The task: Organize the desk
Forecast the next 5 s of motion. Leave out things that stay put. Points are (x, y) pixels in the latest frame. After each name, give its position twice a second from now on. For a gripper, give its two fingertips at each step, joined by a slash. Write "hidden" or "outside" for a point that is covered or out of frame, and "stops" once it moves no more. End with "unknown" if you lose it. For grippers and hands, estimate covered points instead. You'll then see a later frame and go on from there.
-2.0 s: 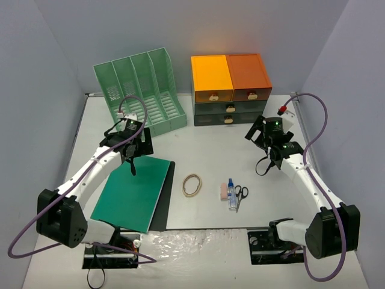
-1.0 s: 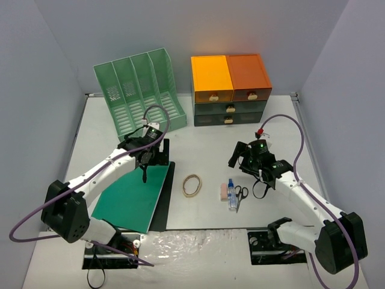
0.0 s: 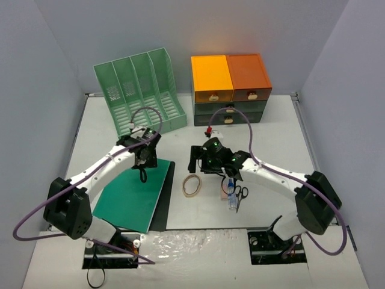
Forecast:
green folder: (132, 190) (132, 190) (132, 190) (132, 190) (132, 190) (130, 190) (129, 190) (128, 190) (130, 186) (134, 185) (151, 136)
robot's left gripper: (123, 166)/(145, 165) (101, 186)/(121, 176) (102, 191)/(119, 178) (99, 188)/(114, 175) (101, 188)/(116, 174) (101, 188)/(116, 175) (103, 189)/(119, 176) (102, 188)/(118, 176) (103, 175)/(120, 163) (92, 173)/(111, 160) (90, 175)/(109, 162)
robot's right gripper: (190, 168)/(210, 168) (163, 177)/(180, 175) (151, 183)/(167, 180) (151, 185)/(167, 182) (151, 186)/(167, 182) (145, 185)/(160, 183) (143, 183)/(153, 185) (146, 188)/(147, 189) (146, 184)/(147, 183) (149, 177)/(150, 177) (159, 139)/(161, 138)

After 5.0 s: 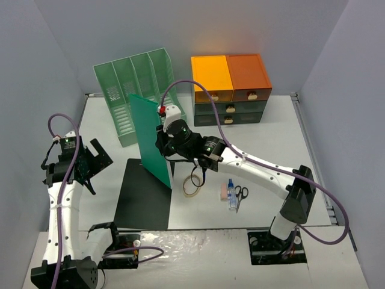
green folder: (151, 140) (155, 91) (164, 76) (170, 68) (173, 66) (167, 73) (166, 83) (163, 84) stops
robot's left gripper: (90, 175)/(109, 162) (93, 178)/(113, 165) (94, 178)/(114, 166) (94, 177)/(114, 166) (94, 177)/(115, 167) (94, 177)/(115, 166) (95, 177)/(115, 166) (95, 176)/(116, 166) (103, 179)/(120, 164) (106, 179)/(122, 163) (111, 180)/(126, 164)
robot's right gripper: (158, 143)/(159, 142) (162, 102)/(164, 101) (177, 87)/(178, 87) (176, 76)/(178, 76) (177, 80)/(179, 80) (171, 86)/(172, 85) (167, 103)/(184, 99) (170, 88)/(191, 84) (169, 125)/(187, 118) (168, 165)/(177, 154) (153, 158)/(160, 147)

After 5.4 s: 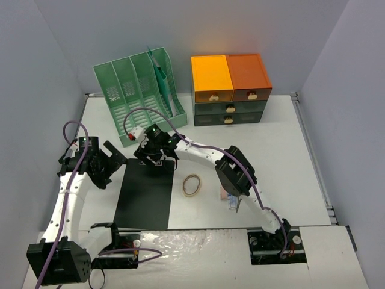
black clipboard: (146, 194) (146, 194) (144, 194) (144, 192) (149, 187) (151, 181) (149, 174) (147, 169) (145, 165) (143, 161) (143, 158)
robot's left gripper: (112, 179)/(127, 163) (112, 179)/(127, 163) (112, 179)/(127, 163) (112, 178)/(127, 162) (113, 176)/(129, 161) (121, 174)/(137, 161) (130, 167)/(150, 159) (132, 157)/(154, 154) (145, 157)/(167, 164) (157, 158)/(174, 173) (157, 159)/(172, 173)
robot's right gripper: (147, 162)/(154, 150) (149, 165)/(154, 155) (151, 164)/(153, 159) (154, 162)/(156, 159) (170, 159)/(173, 156) (176, 161)/(179, 158) (171, 151)/(175, 149) (175, 150)/(178, 148) (169, 142)/(173, 141) (172, 145)/(176, 143) (175, 143)/(179, 141)

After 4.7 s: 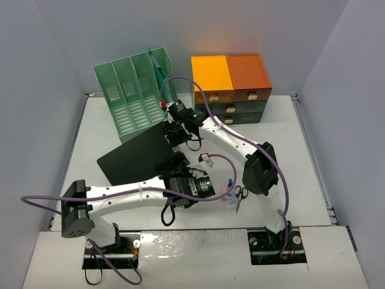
black clipboard: (144, 161) (143, 156) (141, 150) (141, 152) (138, 147) (137, 146) (138, 149) (144, 175) (146, 179) stops
robot's left gripper: (160, 160)/(175, 175) (165, 164)/(177, 178) (186, 171)/(194, 181) (189, 168)/(198, 176) (168, 149)/(179, 156) (168, 149)/(179, 156) (170, 144)/(179, 150) (174, 145)/(175, 146) (173, 144)/(174, 144) (120, 142)/(139, 141) (104, 175)/(124, 169)
robot's right gripper: (173, 145)/(177, 143) (176, 135)/(180, 134) (176, 134)/(180, 132) (177, 136)/(181, 135) (176, 131)/(180, 130) (176, 131)/(180, 130) (178, 132)/(182, 131) (181, 134)/(181, 134) (187, 136)/(187, 136) (189, 146)/(197, 144) (176, 157)/(184, 153)

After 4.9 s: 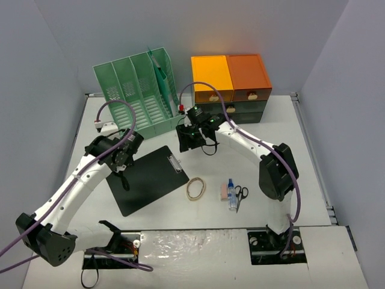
black clipboard: (146, 180) (146, 180) (146, 180) (145, 181) (144, 183) (144, 183) (145, 176) (147, 151) (148, 147) stops
robot's left gripper: (99, 169)/(120, 163) (112, 179)/(131, 171) (112, 177)/(131, 166) (113, 177)/(132, 166) (113, 177)/(132, 166) (114, 176)/(133, 165) (114, 173)/(133, 164) (113, 166)/(133, 160) (128, 161)/(150, 162) (136, 150)/(158, 158) (165, 149)/(177, 165)
robot's right gripper: (182, 151)/(190, 148) (177, 162)/(185, 158) (177, 164)/(185, 159) (172, 162)/(180, 157) (170, 165)/(176, 160) (170, 164)/(174, 162) (172, 153)/(175, 150) (175, 131)/(179, 129) (176, 128)/(181, 127) (177, 123)/(181, 121) (178, 125)/(182, 123)

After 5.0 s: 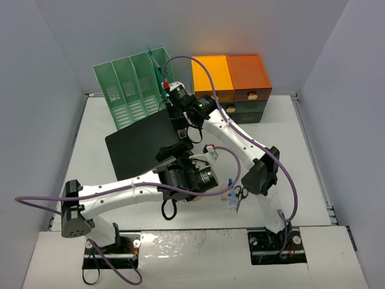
black clipboard: (149, 144) (147, 146) (146, 147) (146, 151) (147, 152) (146, 149) (149, 148) stops
robot's left gripper: (163, 149)/(176, 164) (168, 151)/(175, 164) (180, 152)/(184, 164) (177, 136)/(179, 147) (176, 134)/(176, 136) (178, 137)/(178, 137) (182, 143)/(182, 143) stops
robot's right gripper: (178, 125)/(182, 123) (179, 122)/(183, 121) (177, 127)/(181, 125) (177, 131)/(181, 130) (176, 127)/(180, 126) (176, 125)/(180, 123) (180, 129)/(184, 127) (183, 128)/(188, 126) (182, 127)/(188, 125) (180, 125)/(200, 119) (208, 91)/(226, 93)

